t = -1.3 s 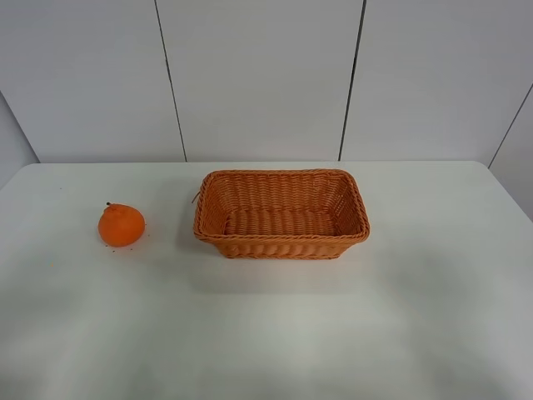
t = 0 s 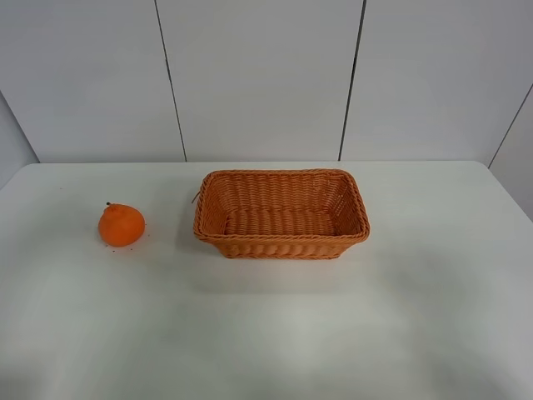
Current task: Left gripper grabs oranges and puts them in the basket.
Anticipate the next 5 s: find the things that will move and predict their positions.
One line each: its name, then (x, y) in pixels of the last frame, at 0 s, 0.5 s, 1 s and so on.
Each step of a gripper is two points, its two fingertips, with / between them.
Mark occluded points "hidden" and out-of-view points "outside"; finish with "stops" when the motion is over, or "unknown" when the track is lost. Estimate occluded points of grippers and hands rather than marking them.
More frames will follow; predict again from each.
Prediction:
orange fruit: (122, 225) (122, 225) (122, 225) (122, 225) (122, 225) (119, 228) (112, 202) (121, 163) (176, 146) (240, 174) (267, 209)
black robot gripper: outside (9, 186)/(52, 186) (52, 177)/(101, 176) (84, 195)/(127, 193) (95, 215)/(135, 213) (102, 225)/(133, 229) (95, 197)/(120, 204) (103, 157)/(125, 166) (160, 139)/(180, 150) (228, 168)/(243, 180) (259, 203)/(271, 215)

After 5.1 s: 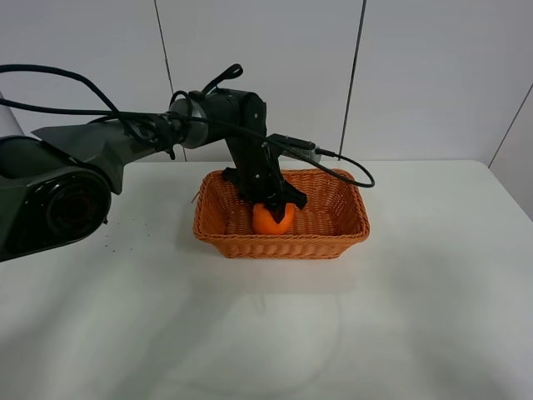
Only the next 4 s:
orange fruit: (273, 217) (287, 217) stops
black robot gripper: (266, 211)/(278, 223) (252, 179)/(290, 195) (187, 158)/(228, 168) (117, 142)/(159, 146) (67, 152)/(117, 153) (17, 161)/(76, 160) (0, 233)/(17, 231) outside outside

